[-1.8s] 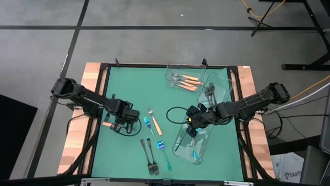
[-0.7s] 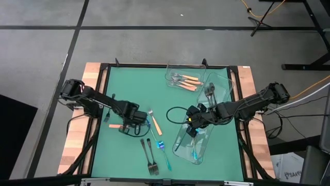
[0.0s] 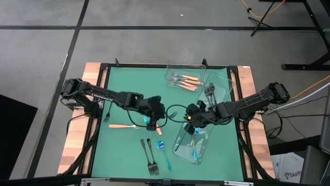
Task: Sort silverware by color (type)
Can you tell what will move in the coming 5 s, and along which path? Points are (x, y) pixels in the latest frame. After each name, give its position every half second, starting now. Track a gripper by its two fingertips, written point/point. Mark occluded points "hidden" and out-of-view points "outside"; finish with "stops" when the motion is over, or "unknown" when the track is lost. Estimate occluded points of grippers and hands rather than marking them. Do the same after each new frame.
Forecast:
iridescent fork: (166, 119) (174, 115) (176, 115) (177, 114) (178, 114) (178, 114) (179, 115) (186, 117) (192, 128) (190, 134) (192, 137)
robot's left gripper: (164, 118)/(164, 118) (175, 114)/(175, 115) (179, 113)/(179, 113) (180, 113)/(180, 113) (180, 113)/(180, 113) (180, 112)/(180, 113) (179, 111)/(179, 115) (175, 113)/(175, 117) stops
robot's right gripper: (184, 117)/(185, 115) (177, 118)/(177, 116) (174, 114)/(174, 111) (173, 115)/(173, 113) (173, 114)/(173, 114) (173, 115)/(173, 115) (176, 116)/(176, 116) (185, 123)/(185, 123) (191, 137)/(191, 137) (191, 142)/(191, 142) (195, 143)/(195, 143)

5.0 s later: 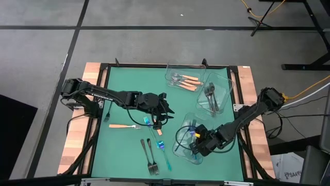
robot's left gripper: (174, 114)/(173, 118) (174, 114)/(173, 118) (174, 114)/(173, 118) (174, 114)/(173, 118) (167, 115)/(166, 119) (158, 116)/(158, 120) (145, 119)/(145, 123) (135, 121)/(135, 124) (125, 123)/(125, 126) (128, 123)/(128, 127) (133, 126)/(133, 130)
robot's right gripper: (195, 143)/(195, 143) (194, 144)/(194, 144) (193, 143)/(194, 143) (193, 143)/(194, 143) (193, 142)/(194, 142) (193, 141)/(193, 140) (192, 140)/(193, 139) (192, 138)/(192, 137) (192, 138)/(192, 137) (190, 134)/(190, 134) (190, 133)/(190, 133)

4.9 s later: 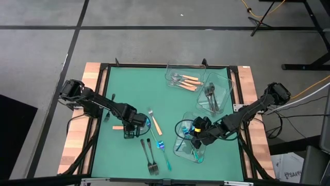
wooden-handled fork: (128, 128) (128, 128) (132, 127) (142, 125) (152, 123) (165, 110) (174, 100) (175, 98) (176, 97) (176, 96) (178, 92)
robot's left gripper: (131, 126)/(131, 129) (132, 126)/(132, 130) (132, 127)/(132, 128) (135, 129)/(135, 129) (154, 125)/(154, 126) (172, 105)/(173, 106) (176, 96)/(177, 97) (177, 95)/(177, 96) stops
robot's right gripper: (190, 133)/(190, 133) (190, 134)/(190, 133) (189, 133)/(190, 133) (186, 133)/(186, 132) (182, 125)/(183, 123) (176, 115)/(179, 110) (173, 104)/(176, 100) (172, 100)/(175, 97) (173, 98)/(174, 98) stops

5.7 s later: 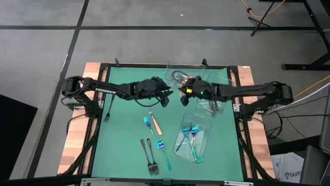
wooden-handled fork: (181, 85) (190, 68) (188, 69) (187, 72) (187, 75) (186, 78) stops
robot's left gripper: (171, 88)/(173, 92) (167, 87)/(169, 91) (167, 87)/(169, 91) (167, 88)/(169, 91) (167, 88)/(169, 91) (167, 88)/(169, 91) (167, 88)/(169, 91) (167, 89)/(170, 92) (166, 99)/(167, 103) (162, 114)/(162, 119) (155, 123)/(152, 127)
robot's right gripper: (179, 88)/(179, 88) (188, 71)/(188, 71) (188, 69)/(188, 68) (187, 76)/(187, 76) (188, 81)/(188, 81) stops

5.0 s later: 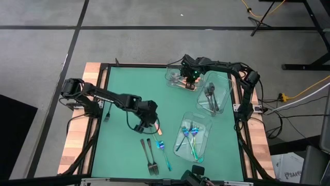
iridescent fork: (152, 132) (152, 132) (152, 132) (152, 132) (154, 131) (154, 132) (156, 125) (161, 114) (167, 109) (168, 107) (169, 106)
robot's left gripper: (155, 123)/(152, 127) (151, 125)/(148, 129) (153, 127)/(150, 131) (152, 129)/(150, 132) (151, 130)/(151, 130) (151, 130)/(151, 131) (154, 125)/(154, 125) (159, 110)/(159, 111) (165, 106)/(165, 107) (165, 104)/(165, 105) (166, 102)/(166, 102)
robot's right gripper: (188, 82)/(188, 80) (187, 81)/(187, 79) (187, 81)/(187, 79) (187, 81)/(187, 79) (189, 80)/(189, 78) (186, 81)/(186, 79) (182, 94)/(182, 92) (171, 102)/(171, 101) (168, 107)/(168, 105) stops

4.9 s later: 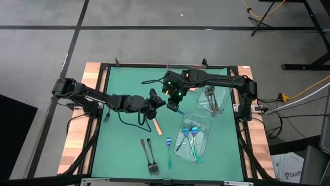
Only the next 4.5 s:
iridescent fork: (169, 106) (169, 105) (170, 102) (175, 101) (186, 108) (193, 120) (192, 132) (193, 136) (192, 138) (191, 138)
robot's left gripper: (166, 103)/(166, 103) (166, 102)/(166, 102) (166, 103)/(165, 105) (167, 108)/(166, 111) (165, 115)/(164, 117) stops
robot's right gripper: (168, 107)/(168, 106) (168, 106)/(168, 106) (168, 104)/(168, 104) (177, 100)/(177, 100) (189, 104)/(189, 104) (194, 123)/(194, 123) (194, 136)/(194, 136) (194, 141)/(194, 141) stops

